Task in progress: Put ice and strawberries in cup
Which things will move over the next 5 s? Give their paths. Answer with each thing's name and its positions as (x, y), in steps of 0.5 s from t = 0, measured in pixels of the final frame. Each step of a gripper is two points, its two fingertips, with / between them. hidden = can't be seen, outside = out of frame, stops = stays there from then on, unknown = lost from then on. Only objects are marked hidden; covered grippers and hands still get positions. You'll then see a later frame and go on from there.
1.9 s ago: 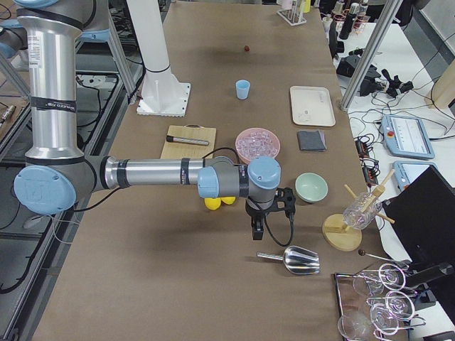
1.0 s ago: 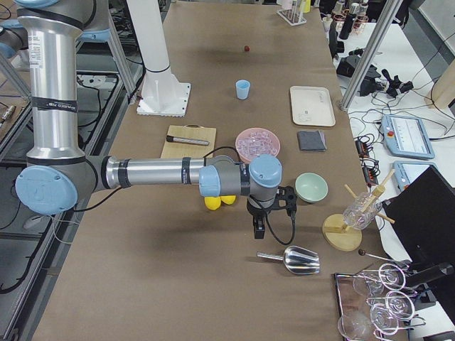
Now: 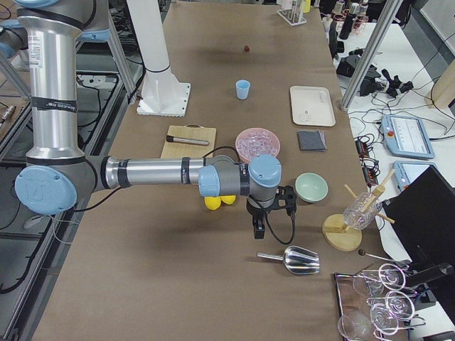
robot's right gripper: (255, 210)/(257, 234) (255, 210)/(257, 234) (255, 209)/(257, 233) (257, 206)/(259, 230) (261, 188)/(265, 211) (265, 161)/(268, 181) (263, 140)/(266, 158) (258, 133)/(261, 149) (260, 134)/(263, 150) (260, 139)/(263, 154) (260, 141)/(262, 155)

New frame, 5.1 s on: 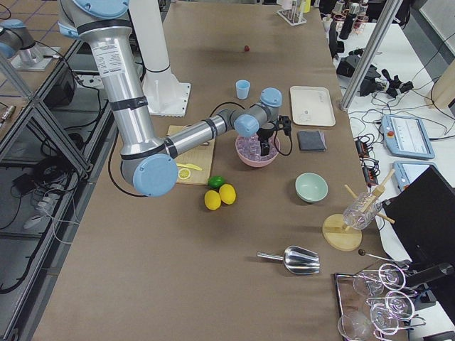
clear ice cube: (264, 153) (264, 153) (265, 151) (266, 147) (266, 144) hidden hidden hidden hidden hidden hidden
robot's right gripper: (259, 141)/(262, 155) (259, 142)/(261, 156) (259, 146)/(261, 154) (261, 145)/(262, 149) (264, 133)/(265, 137) (263, 107)/(263, 111) (252, 82)/(253, 86) (243, 76)/(244, 80) (242, 78)/(243, 82) (241, 77)/(241, 84) (245, 69)/(246, 84)

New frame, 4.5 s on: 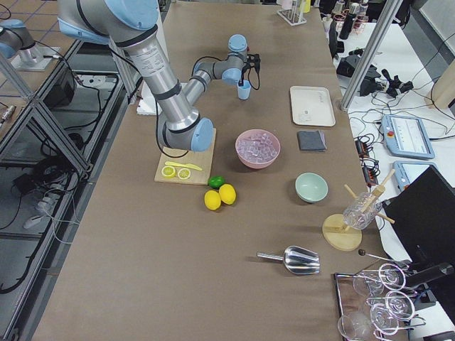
robot's right gripper: (241, 77)/(241, 84) (245, 69)/(246, 84) (258, 73)/(258, 89) (269, 87)/(271, 104) (267, 105)/(269, 121) (268, 120)/(268, 136) (267, 121)/(263, 135) (264, 131)/(259, 145) (260, 137)/(255, 148) (258, 139)/(254, 150) (258, 143)/(254, 153)

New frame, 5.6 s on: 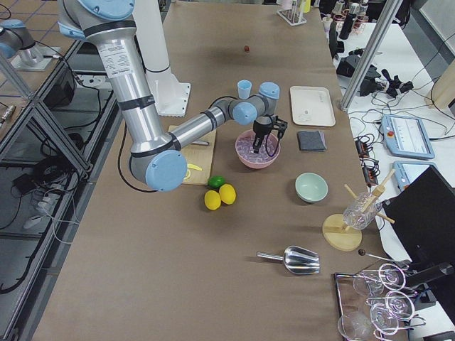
clear ice cube: (255, 152) (256, 137) (257, 115) (255, 97) (243, 87) hidden hidden hidden hidden hidden hidden
robot's left gripper: outside/(266, 0) outside/(267, 0) outside/(267, 0) outside/(267, 0) outside/(267, 0) outside/(267, 1) outside/(267, 1) outside/(267, 1) outside outside/(268, 5) (264, 10)/(262, 15)
robot's right gripper: (258, 147)/(255, 153) (260, 146)/(259, 150) (263, 120)/(261, 124) (256, 90)/(256, 94) (244, 83)/(244, 87) (241, 81)/(241, 84) (241, 79)/(241, 83) (247, 70)/(246, 83) (253, 65)/(252, 80) (264, 76)/(263, 92) (270, 93)/(270, 110)

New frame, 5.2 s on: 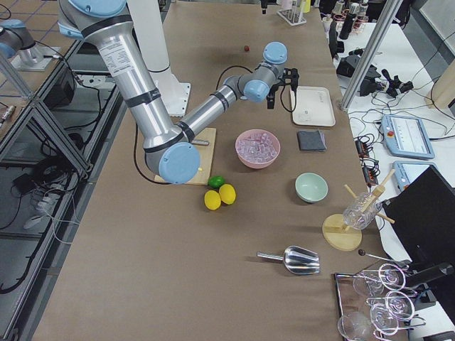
red strawberry: (247, 48) (247, 48) (247, 48) (247, 48) (247, 48) (247, 48) (248, 48) (254, 46) (256, 48) (250, 59) (248, 67)
robot's left gripper: (260, 15)/(258, 20) (253, 27)/(250, 33) (250, 35)/(246, 41) (249, 40)/(245, 46) (248, 43)/(244, 49) (247, 46)/(245, 49) (247, 46)/(246, 48) (252, 41)/(251, 43) (258, 45)/(258, 46) (252, 58)/(252, 59) (242, 67)/(243, 68)
robot's right gripper: (271, 101)/(272, 119) (269, 111)/(271, 130) (269, 113)/(271, 132) (269, 114)/(271, 133) (269, 114)/(270, 133) (269, 114)/(270, 133) (269, 114)/(270, 133) (269, 113)/(270, 132) (273, 117)/(275, 135) (280, 126)/(282, 145) (280, 136)/(283, 156)

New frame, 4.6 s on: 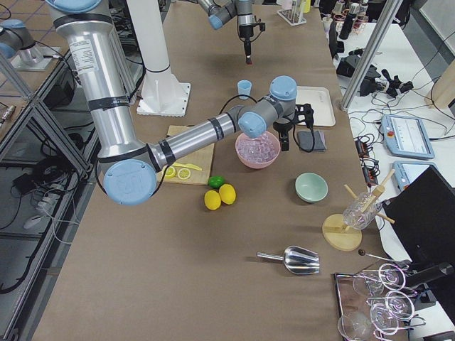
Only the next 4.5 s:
red strawberry: (249, 63) (248, 68) (246, 74) (245, 80) hidden hidden hidden hidden hidden hidden
robot's left gripper: (248, 61)/(249, 62) (241, 70)/(241, 71) (243, 76)/(243, 78) (245, 78)/(246, 80) (245, 77)/(246, 80) (252, 67)/(253, 73) (266, 53)/(265, 60) (272, 38)/(272, 46) (270, 21)/(270, 30) outside/(262, 7)
robot's right gripper: (281, 130)/(284, 149) (279, 138)/(283, 157) (278, 140)/(282, 159) (278, 140)/(281, 159) (278, 140)/(281, 159) (279, 140)/(283, 159) (279, 150)/(284, 169) (279, 171)/(284, 191) (276, 199)/(282, 221) (272, 207)/(277, 231)

